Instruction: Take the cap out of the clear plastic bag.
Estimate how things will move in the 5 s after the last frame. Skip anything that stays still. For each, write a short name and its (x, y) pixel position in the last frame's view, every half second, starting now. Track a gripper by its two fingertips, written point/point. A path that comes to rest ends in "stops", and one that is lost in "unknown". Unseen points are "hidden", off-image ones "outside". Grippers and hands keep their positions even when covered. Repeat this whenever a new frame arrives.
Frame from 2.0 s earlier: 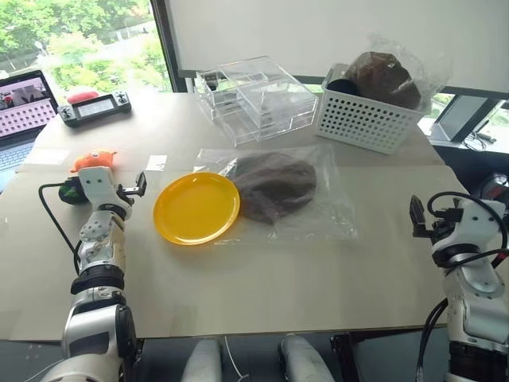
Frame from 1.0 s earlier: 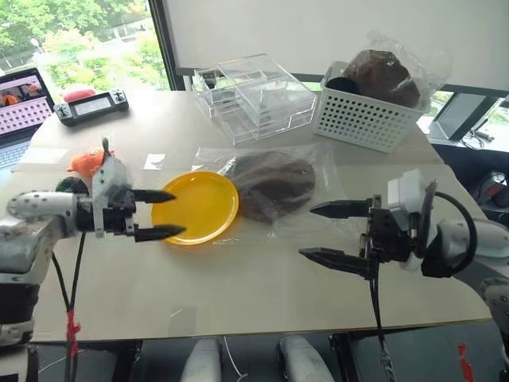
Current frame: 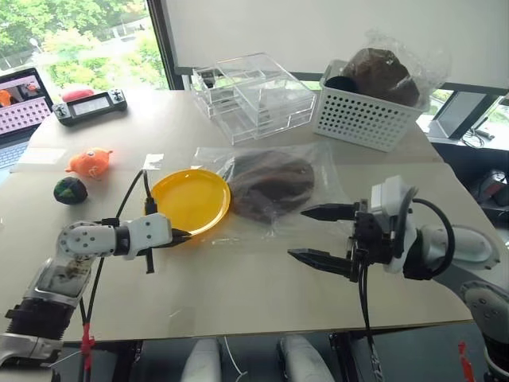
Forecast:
yellow plate: (188, 204) (188, 198) (155, 179) (102, 156) (92, 153) (96, 155) (99, 157) (100, 158) (105, 158) (111, 161) (108, 163)
dark green ball: (73, 189) (73, 189) (73, 189) (54, 192) (52, 193) (56, 193) (60, 193) (61, 193) (68, 192) (74, 194) (71, 197)
left gripper: (192, 234)/(192, 238) (196, 227)/(196, 231) (173, 208)/(173, 212) (135, 176)/(137, 179) (152, 174)/(157, 184) (195, 184)/(202, 205) (237, 193)/(248, 226) (270, 210)/(280, 246) (282, 208)/(290, 242) (305, 225)/(321, 264) (317, 217)/(327, 245)
right gripper: (288, 251)/(301, 213) (288, 251)/(301, 213) (283, 252)/(297, 214) (281, 251)/(297, 214) (290, 247)/(309, 213) (308, 240)/(329, 210) (325, 233)/(350, 207) (348, 248)/(376, 228) (353, 246)/(385, 226) (360, 245)/(394, 225) (363, 241)/(398, 221)

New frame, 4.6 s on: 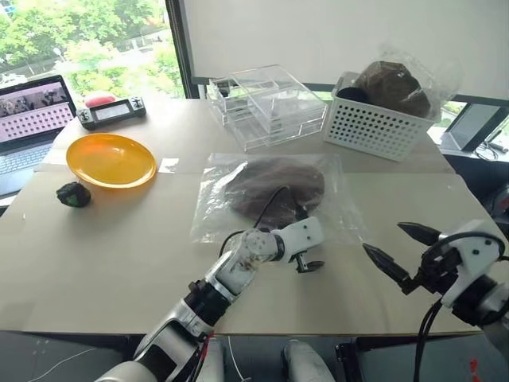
yellow plate: (111, 161) (107, 163) (104, 166) (100, 166) (99, 164) (105, 160) (100, 159) (97, 161) (95, 161) (96, 160) (100, 159)
clear plastic bag: (277, 200) (274, 198) (271, 196) (261, 192) (243, 193) (224, 195) (205, 186) (204, 188) (201, 185) (208, 190) (213, 191)
brown cap: (274, 192) (273, 191) (271, 191) (264, 189) (249, 190) (232, 189) (212, 177) (209, 178) (208, 180) (218, 183) (222, 182)
dark green ball: (74, 194) (70, 197) (67, 200) (62, 202) (61, 201) (67, 195) (63, 195) (60, 197) (60, 197) (60, 197) (64, 194)
left gripper: (311, 225)/(324, 263) (318, 215)/(327, 241) (324, 208)/(328, 221) (316, 211)/(317, 215) (281, 223)/(281, 226) (227, 229)/(225, 240) (181, 205)/(174, 237) (159, 207)/(171, 241) (148, 185)/(165, 213) (187, 205)/(197, 230) (220, 220)/(232, 252)
right gripper: (363, 244)/(397, 224) (364, 240)/(398, 221) (364, 238)/(399, 218) (361, 236)/(396, 216) (353, 232)/(387, 212) (344, 229)/(375, 208) (336, 230)/(365, 208) (332, 232)/(360, 209) (327, 231)/(353, 208) stops

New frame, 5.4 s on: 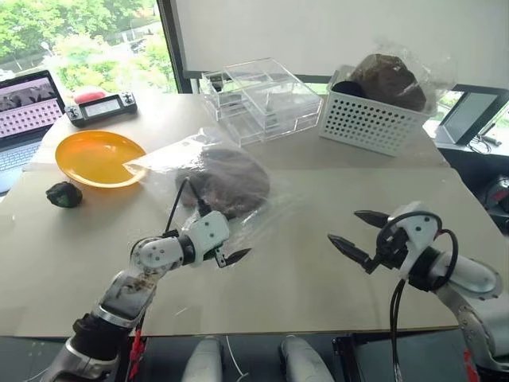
yellow plate: (100, 159) (100, 159) (100, 159) (98, 159) (98, 159) (97, 159) (92, 161) stops
clear plastic bag: (213, 191) (213, 189) (213, 188) (208, 185) (208, 179) (209, 177) (208, 177) stops
dark green ball: (64, 194) (64, 194) (64, 194) (61, 195) (61, 195) (60, 195) (56, 197) (56, 197) (56, 197) (54, 198) (52, 200)
left gripper: (221, 224)/(251, 248) (210, 216)/(232, 238) (218, 224)/(222, 228) (220, 216)/(220, 219) (221, 188)/(221, 191) (225, 183)/(225, 186) (228, 183)/(228, 186) stops
right gripper: (328, 235)/(354, 213) (328, 232)/(355, 211) (328, 233)/(355, 211) (256, 234)/(275, 197) (236, 224)/(255, 191) (235, 216)/(250, 190) (234, 208)/(243, 196) (232, 205)/(235, 202) (242, 208)/(246, 200) (246, 212)/(255, 194) (234, 205)/(243, 191)

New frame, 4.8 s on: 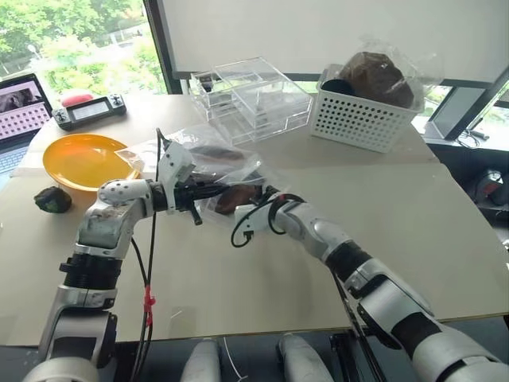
yellow plate: (90, 162) (88, 163) (90, 163) (97, 161) (104, 158) (101, 159) (95, 162) (95, 163) (95, 164) (100, 159) (101, 158)
clear plastic bag: (205, 176) (203, 176) (211, 178) (231, 180) (252, 182) (249, 182) (242, 181) (242, 183) (247, 186) (253, 188) (249, 186)
brown cap: (220, 181) (219, 181) (225, 182) (242, 184) (258, 187) (253, 187) (244, 187) (242, 187) (244, 189) (248, 191) (255, 196)
dark green ball: (52, 200) (51, 201) (53, 200) (60, 196) (66, 193) (63, 195) (56, 198) (56, 198) (56, 198) (60, 195) (61, 194)
left gripper: (230, 185)/(230, 188) (231, 184)/(231, 187) (235, 187)/(235, 189) (241, 193)/(242, 196) (248, 200)/(248, 202) (241, 200)/(241, 203) (235, 202)/(235, 205) (237, 200)/(237, 203) (240, 186)/(241, 188) stops
right gripper: (234, 211)/(246, 192) (233, 197)/(239, 189) (242, 193)/(245, 190) (262, 197)/(264, 195) (282, 202)/(284, 200) (271, 204)/(274, 201) (253, 210)/(255, 207) (254, 210)/(257, 206) (256, 210)/(259, 207) (262, 212)/(265, 209) (277, 209)/(279, 206)

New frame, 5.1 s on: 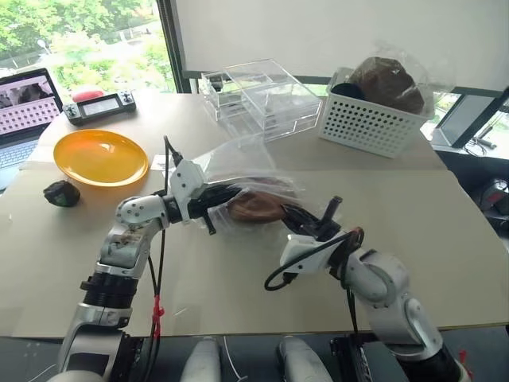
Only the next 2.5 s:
clear plastic bag: (248, 185) (249, 189) (254, 196) (253, 208) (254, 211) (254, 215)
brown cap: (256, 197) (277, 191) (302, 79) (326, 120) (311, 154) (296, 189)
left gripper: (241, 187)/(242, 190) (238, 187)/(238, 190) (241, 205)/(241, 208) (239, 222)/(236, 231) (234, 214)/(234, 238) (230, 207)/(232, 246)
right gripper: (280, 208)/(282, 205) (315, 198)/(317, 194) (361, 121)/(366, 116) (349, 147)/(354, 142) (330, 179)/(344, 166) (312, 212)/(334, 191)

